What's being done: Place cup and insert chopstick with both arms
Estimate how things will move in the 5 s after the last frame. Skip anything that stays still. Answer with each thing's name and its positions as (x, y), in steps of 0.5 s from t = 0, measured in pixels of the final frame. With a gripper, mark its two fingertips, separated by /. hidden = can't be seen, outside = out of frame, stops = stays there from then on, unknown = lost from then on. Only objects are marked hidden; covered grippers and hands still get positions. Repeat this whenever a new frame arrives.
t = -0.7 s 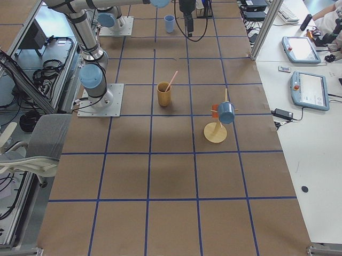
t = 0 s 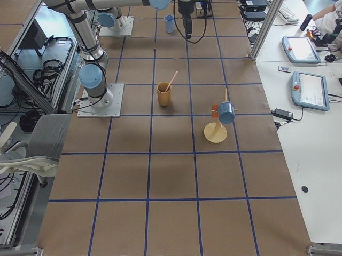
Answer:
robot's left gripper: outside outside outside outside (174, 4)/(173, 11) (171, 17)/(170, 24) (170, 22)/(169, 26) (172, 23)/(172, 23) (183, 24)/(183, 25) (190, 38)/(190, 38) (190, 48)/(191, 48)
robot's right gripper: (186, 28)/(189, 38) (186, 28)/(188, 39) (185, 29)/(188, 40) (185, 30)/(188, 40) (185, 30)/(188, 40) (183, 36)/(185, 46) (178, 54)/(180, 65) (175, 68)/(177, 78) (170, 73)/(173, 83) (171, 76)/(173, 83) (172, 77)/(173, 81)

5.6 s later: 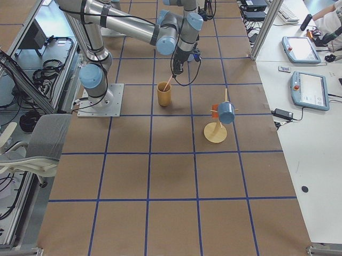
pink chopstick: (168, 84) (168, 81) (178, 65) (189, 47) (196, 34) (195, 32) (192, 37) (190, 42) (189, 44) (189, 45) (188, 47)
robot's left gripper: (192, 39)/(196, 44) (189, 16)/(193, 22) outside/(181, 3) outside outside stops
robot's right gripper: (173, 76)/(174, 78) (174, 73)/(174, 74) (179, 58)/(180, 59) (192, 32)/(192, 33) (202, 20)/(202, 21) (198, 17)/(199, 18) (195, 24)/(196, 25) (192, 31)/(192, 32) (193, 33)/(194, 34) (199, 24)/(201, 32) (193, 27)/(194, 35)

